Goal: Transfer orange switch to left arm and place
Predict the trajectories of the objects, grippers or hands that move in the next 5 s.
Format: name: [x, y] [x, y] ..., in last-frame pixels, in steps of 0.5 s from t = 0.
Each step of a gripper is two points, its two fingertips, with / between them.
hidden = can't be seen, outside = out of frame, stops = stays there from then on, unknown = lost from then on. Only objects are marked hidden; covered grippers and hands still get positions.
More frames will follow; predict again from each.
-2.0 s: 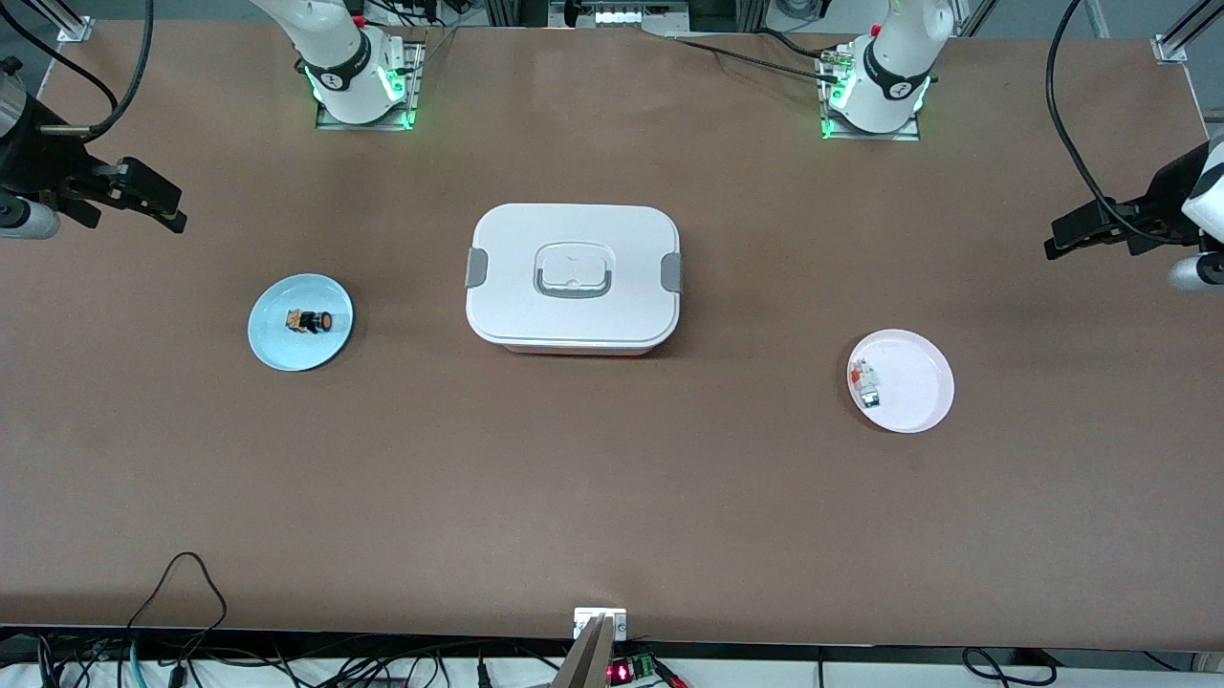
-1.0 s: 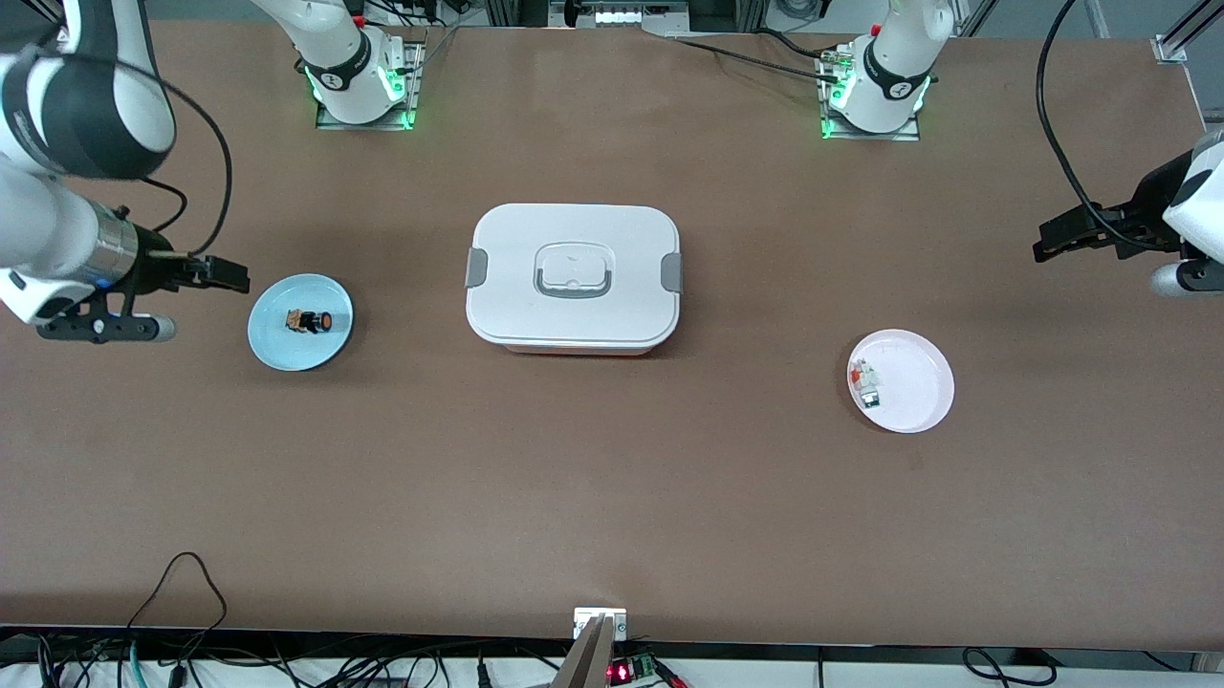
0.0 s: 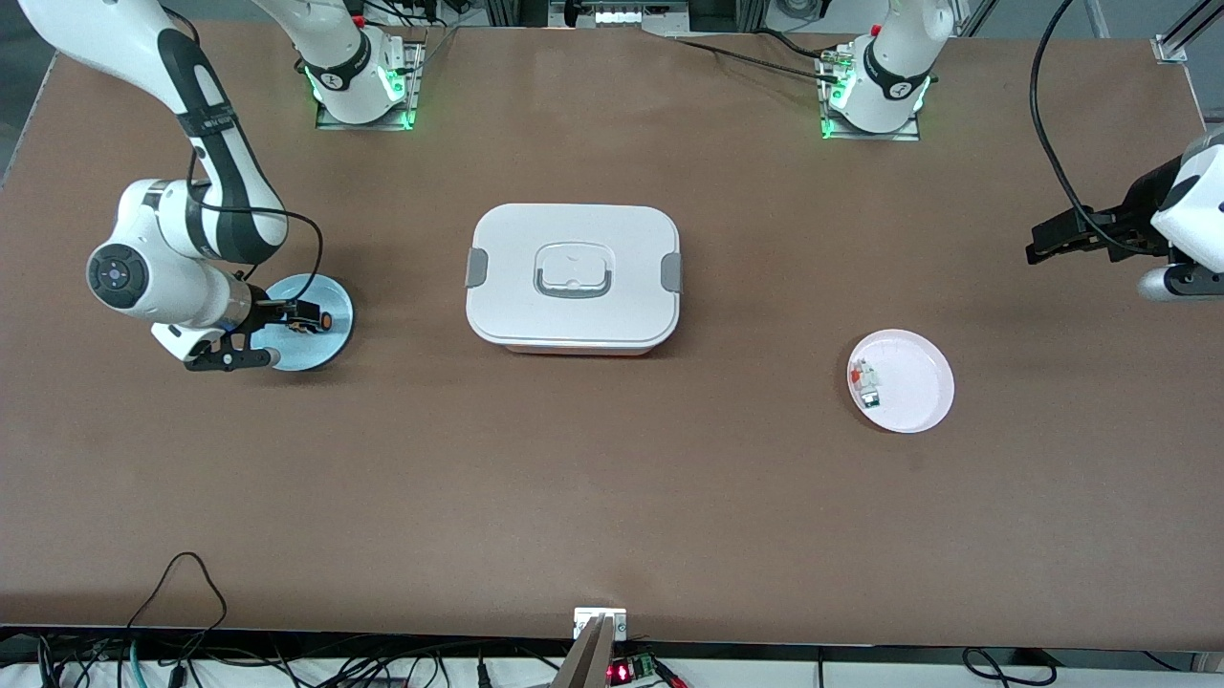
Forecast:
orange and black switch: [310, 321] [310, 321] [310, 321] [310, 321] [293, 329] [326, 336] [432, 338] [547, 306] [629, 268] [699, 226] [742, 193]
robot's left gripper: [1031, 256]/[1105, 255] [1019, 255]/[1094, 255] [1018, 255]/[1093, 255] [1001, 258]/[1076, 260] [1007, 258]/[1083, 260] stops
robot's right gripper: [262, 323]/[312, 320] [273, 325]/[322, 322] [281, 322]/[328, 319] [289, 322]/[325, 320] [274, 342]/[311, 332] [297, 367]/[326, 336] [421, 359]/[442, 317] [542, 327]/[560, 279] [622, 295]/[641, 242] [696, 255]/[717, 200] [739, 217]/[763, 160]

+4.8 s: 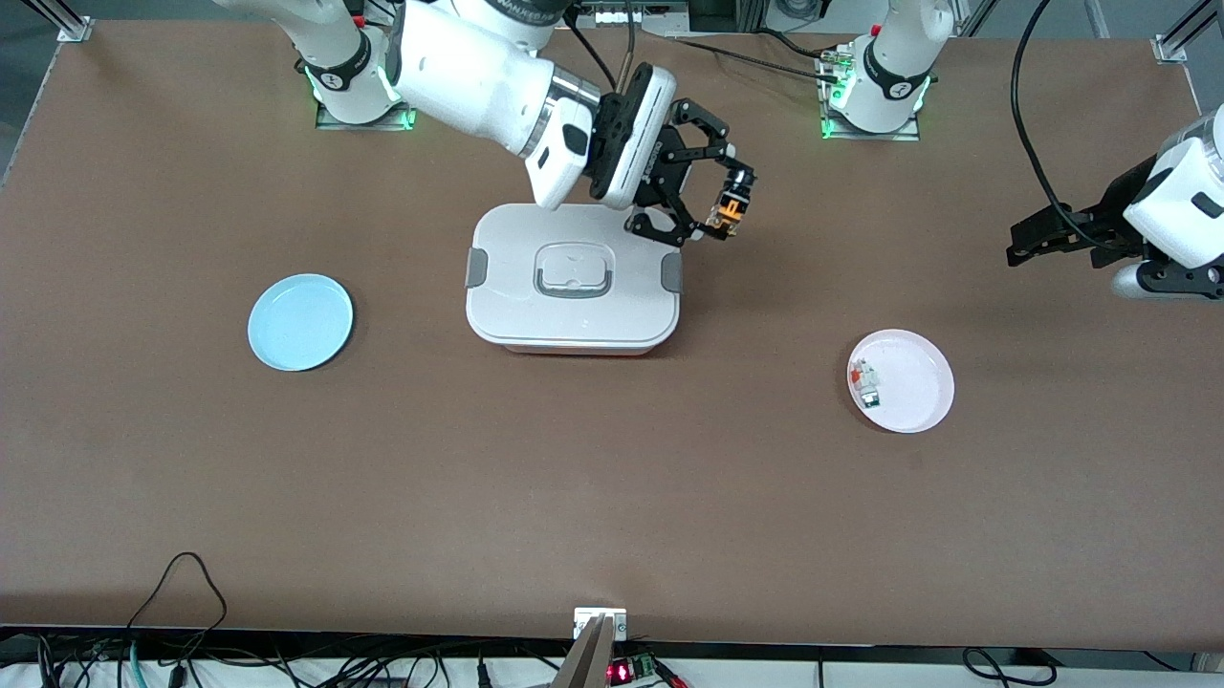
orange and black switch: [732, 201] [755, 183] [760, 182] [764, 180] [766, 178] [767, 178] [767, 178] [766, 179] [762, 179] [759, 179] [788, 211]
robot's left gripper: [1012, 259]/[1089, 261] [1013, 258]/[1090, 260] [975, 247]/[1041, 260] [883, 199]/[906, 237] [838, 193]/[826, 214] [786, 181]/[778, 194] [774, 184]/[765, 193] [754, 185]/[751, 190] [752, 183]/[748, 188] [746, 180]/[745, 187] [772, 198]/[782, 209]
robot's right gripper: [724, 233]/[747, 177] [744, 217]/[768, 161] [750, 216]/[775, 161] [752, 215]/[776, 159] [755, 212]/[779, 156] [755, 212]/[780, 156] [755, 212]/[780, 156] [753, 215]/[778, 160] [751, 216]/[780, 154] [740, 225]/[777, 149] [681, 286]/[725, 214]

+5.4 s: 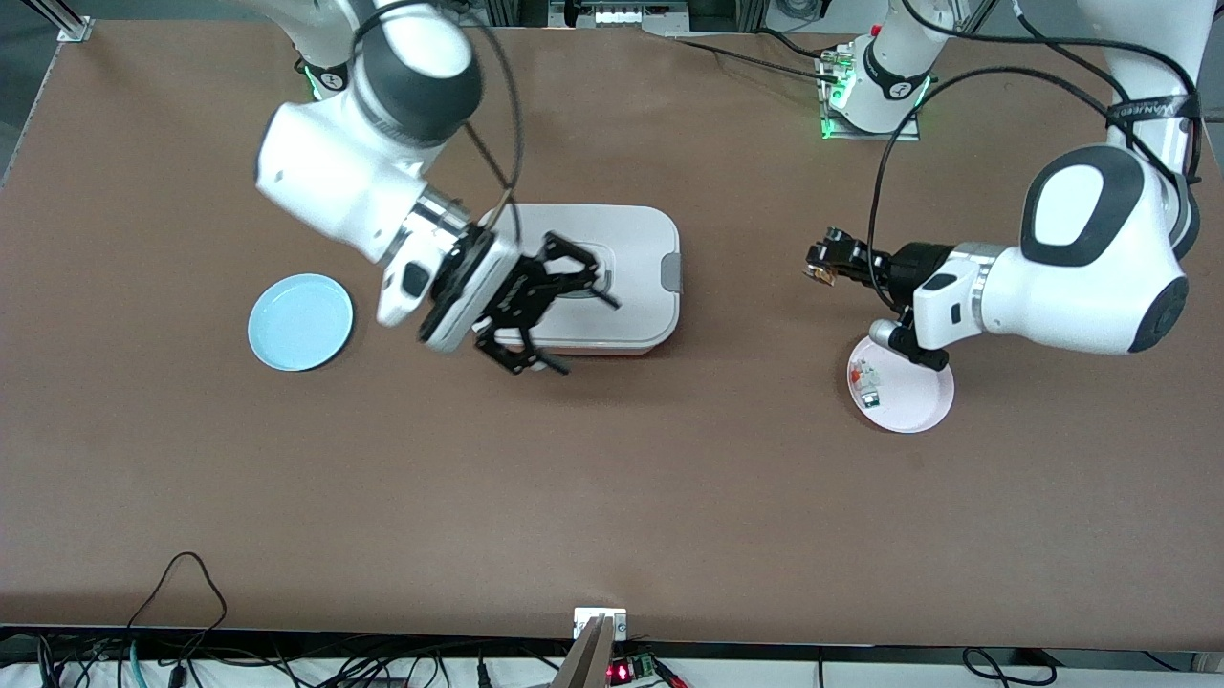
orange and black switch: [826, 256] [891, 312] hidden [906, 382] stops
robot's left gripper: [813, 255]/[829, 265] [880, 305]/[900, 318] [922, 364]/[934, 386] [909, 378]/[916, 400] [906, 366]/[917, 401] [927, 350]/[949, 401] [945, 306]/[989, 348] [952, 273]/[1021, 299] [972, 246]/[1045, 256] [988, 255]/[1062, 259] [971, 263]/[1043, 268]
robot's right gripper: [564, 369]/[611, 309] [413, 381]/[460, 334] [299, 333]/[357, 298] [163, 253]/[234, 243] [109, 205]/[183, 210] [129, 204]/[205, 207] stops

